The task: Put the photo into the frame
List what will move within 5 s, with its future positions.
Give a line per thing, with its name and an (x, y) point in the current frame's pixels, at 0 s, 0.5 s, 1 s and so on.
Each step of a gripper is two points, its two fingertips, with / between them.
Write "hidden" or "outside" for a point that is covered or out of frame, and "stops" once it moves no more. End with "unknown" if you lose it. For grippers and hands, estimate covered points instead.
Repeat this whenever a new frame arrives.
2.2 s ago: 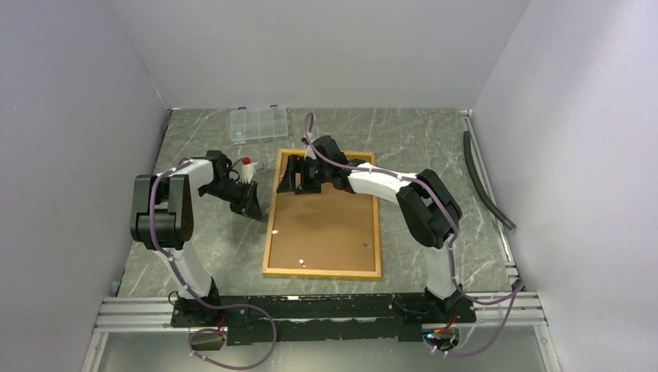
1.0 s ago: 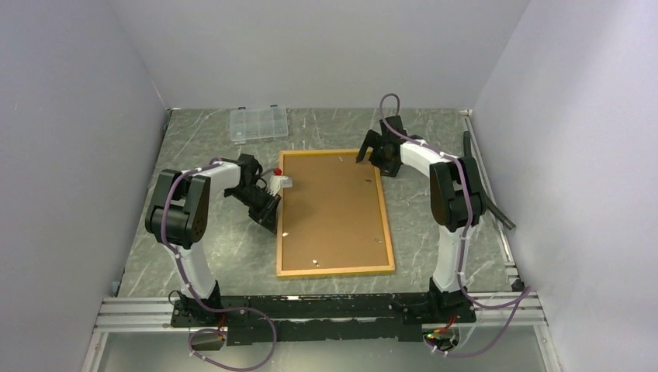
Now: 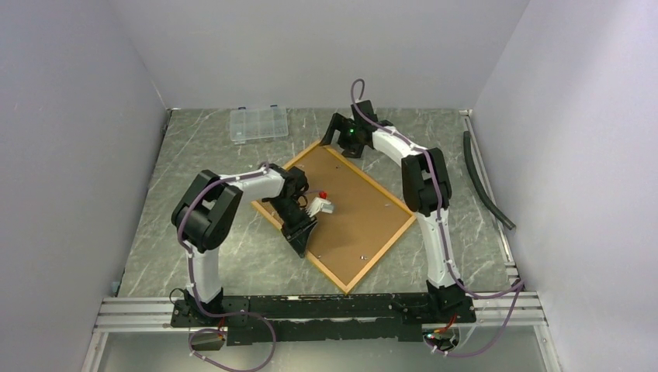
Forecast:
robot's left gripper: (302, 253)/(304, 256) (267, 168)/(274, 173) (262, 173)/(269, 174) (264, 181)/(268, 181) (262, 201)/(263, 201) (259, 216)/(262, 217) (258, 212)/(262, 210) stops
robot's right gripper: (320, 145)/(341, 155) (346, 146)/(369, 157) (374, 219)/(398, 236) (374, 220)/(395, 238) (384, 193)/(404, 212) (380, 175)/(399, 193) (342, 159)/(365, 169) (278, 196)/(295, 203) (268, 196)/(280, 203) (266, 199)/(277, 206) (264, 197)/(275, 204)

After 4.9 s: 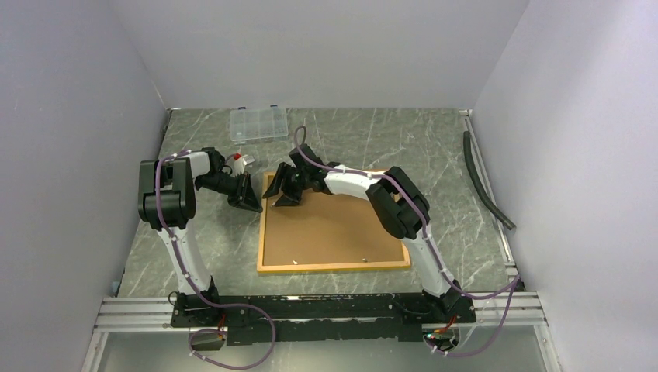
robot's left gripper: (262, 210)/(263, 210) (262, 210)/(263, 210) (262, 210)/(263, 210) (262, 210)/(262, 210) (262, 210)/(262, 210) (262, 210)/(262, 210) (261, 210)/(261, 210) (252, 210)/(253, 210) (256, 226)/(256, 226) (261, 240)/(262, 241) (260, 226)/(262, 227)
robot's right gripper: (264, 197)/(275, 204) (262, 196)/(273, 203) (262, 196)/(273, 202) (262, 198)/(273, 203) (260, 201)/(270, 205) (257, 199)/(267, 204) (257, 193)/(268, 197) (335, 152)/(355, 166) (391, 173)/(410, 192) (368, 160)/(387, 176) (353, 144)/(375, 157)

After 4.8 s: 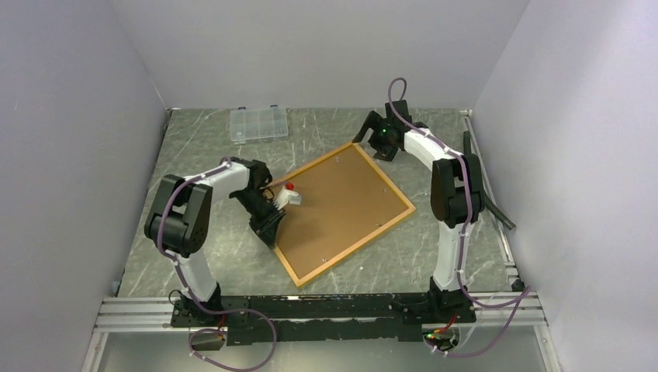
robot's left gripper: (272, 246)/(273, 247) (240, 198)/(242, 199) (245, 198)/(247, 198) (245, 198)/(246, 198) (245, 198)/(246, 198) (245, 199)/(246, 199) (245, 199)/(246, 199) (245, 200)/(246, 200) (249, 177)/(252, 178) (264, 193)/(265, 193) (262, 219)/(263, 220)
robot's right gripper: (354, 142)/(375, 156) (303, 167)/(326, 166) (267, 210)/(284, 202) (255, 223)/(269, 215) (253, 227)/(266, 220) (254, 230)/(266, 223) (254, 230)/(265, 224) (252, 228)/(266, 221) (316, 176)/(338, 182) (347, 232)/(369, 244) (360, 210)/(380, 225)

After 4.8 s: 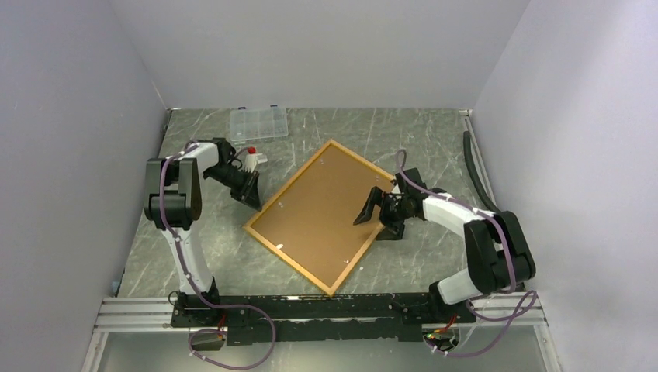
robot's left gripper: (261, 209)/(262, 209) (270, 226)/(271, 227) (267, 209)/(270, 208) (272, 215)/(273, 215) stops
robot's right gripper: (355, 223)/(376, 237) (367, 180)/(388, 195) (295, 195)/(317, 198) (275, 207)/(294, 208) (273, 211)/(290, 212) (269, 217)/(286, 217) (266, 216)/(282, 217) stops

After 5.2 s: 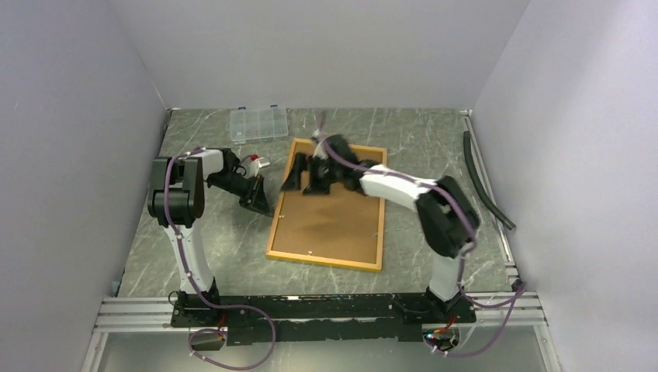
wooden picture frame: (331, 204) (335, 204) (339, 204) (340, 203) (340, 203) (340, 203) (340, 203) (340, 203) (340, 203) (345, 203) (339, 213)
robot's left gripper: (272, 214)/(272, 214) (273, 224)/(274, 224) (284, 234)/(284, 235) (278, 213)/(280, 213) (285, 216)/(287, 215) (285, 216)/(288, 215) (285, 216)/(287, 215) (285, 217)/(287, 216) (287, 224)/(289, 223) (297, 231)/(300, 231) (300, 246)/(303, 247)
robot's right gripper: (282, 190)/(303, 193) (375, 166)/(397, 179) (365, 164)/(385, 178) (344, 172)/(367, 183) (296, 210)/(317, 219) (285, 215)/(303, 226) (279, 217)/(298, 228) (280, 210)/(299, 221) (366, 145)/(385, 161) (362, 146)/(380, 161) (336, 148)/(355, 160)

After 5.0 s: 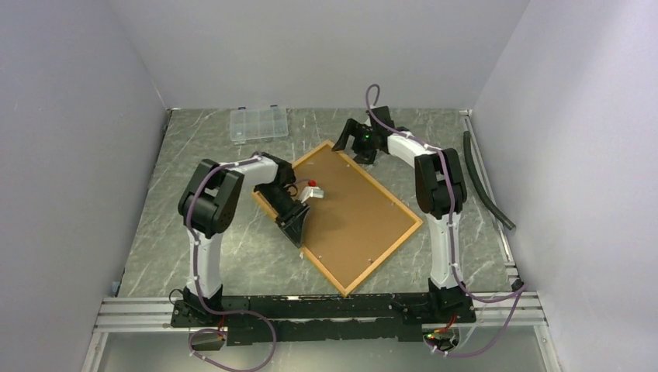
robot's left gripper: (298, 244)/(301, 246) (247, 193)/(250, 194) (249, 201)/(252, 201) stops
robot's right gripper: (334, 150)/(353, 161) (329, 157)/(350, 166) (281, 182)/(302, 179) (259, 209)/(276, 201) (255, 217)/(270, 209) (253, 222)/(267, 214) (255, 225)/(269, 217) (254, 228)/(268, 221) (252, 228)/(266, 222) (255, 225)/(270, 220) (261, 215)/(275, 212)

